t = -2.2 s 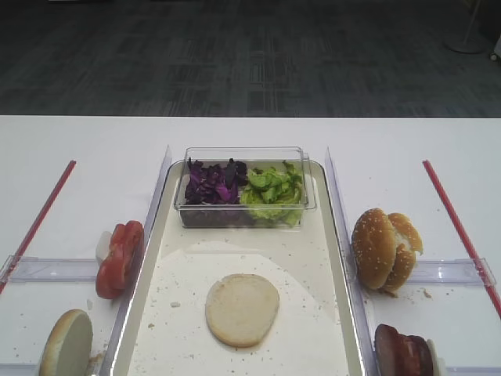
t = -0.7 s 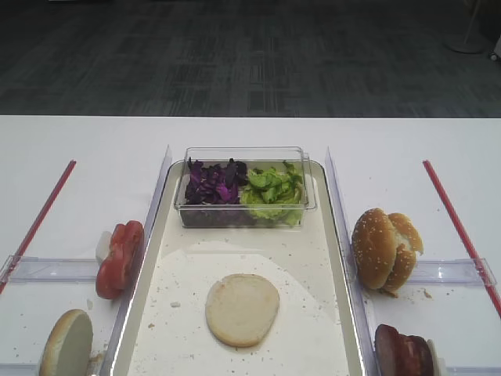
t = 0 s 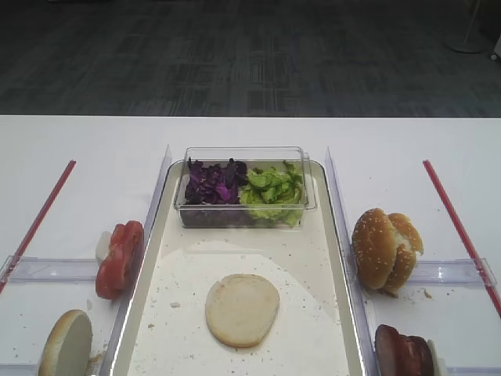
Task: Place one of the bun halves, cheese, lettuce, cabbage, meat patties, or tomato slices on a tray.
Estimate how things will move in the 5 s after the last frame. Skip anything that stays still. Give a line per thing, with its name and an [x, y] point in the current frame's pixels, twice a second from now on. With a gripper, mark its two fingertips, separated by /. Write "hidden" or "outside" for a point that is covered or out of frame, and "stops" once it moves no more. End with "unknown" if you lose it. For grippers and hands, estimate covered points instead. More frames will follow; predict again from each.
robot's right gripper: outside [466, 114]/outside [448, 148]/[498, 150] [446, 152]/[492, 155] [401, 156]/[442, 155] [335, 170]/[373, 163] [292, 176]/[328, 167] [283, 168]/[318, 157] [264, 162]/[295, 152] [254, 175]/[280, 167] [254, 187]/[279, 179]

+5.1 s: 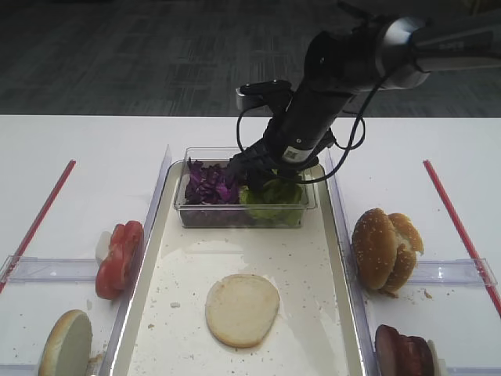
green lettuce leaf: [268, 181] [268, 184] [267, 186] [266, 188] [266, 178] [266, 165] [264, 162] [261, 161] [244, 164] [252, 182] [262, 226]
robot's right gripper: [255, 187]/[279, 179] [258, 191]/[278, 184] [264, 190]/[274, 186] [270, 191]/[275, 189] [268, 184]/[273, 182] [263, 162]/[268, 160] [263, 151]/[268, 149] [257, 155]/[263, 154] [237, 159]/[242, 158] [241, 158]/[247, 156] [256, 218]/[263, 215]

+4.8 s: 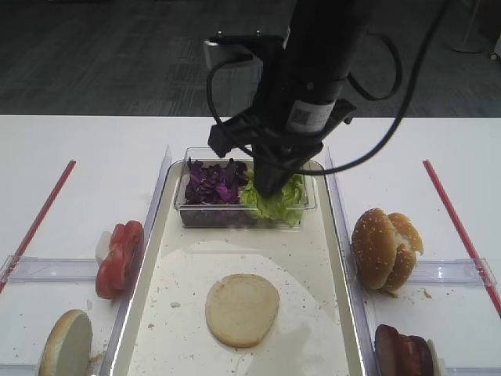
green lettuce leaf: [270, 201] [245, 277] [240, 287] [236, 297] [241, 302] [243, 305] [239, 310] [236, 316] stops
robot's right gripper: [260, 189]/[266, 187] [231, 268]/[238, 263] [229, 271]/[236, 266] [222, 292]/[228, 287] [235, 297]/[240, 292] [236, 298]/[241, 293] [225, 306]/[235, 296] [209, 306]/[240, 276] [207, 308]/[243, 273] [223, 263]/[255, 226] [241, 233]/[276, 205]

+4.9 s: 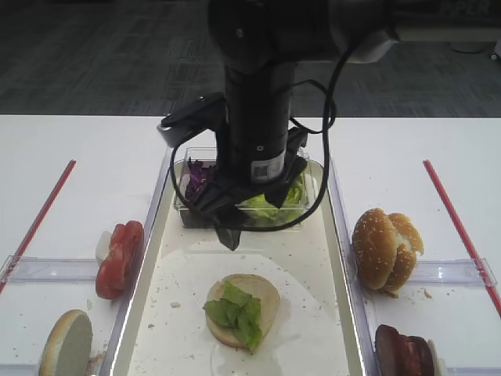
robot's right gripper: [233, 241]/[267, 209] [299, 197]/[336, 180] [369, 171]/[407, 162] [435, 161]/[477, 155] [449, 160]/[492, 155] [442, 154]/[486, 152] [470, 163]/outside outside outside outside outside

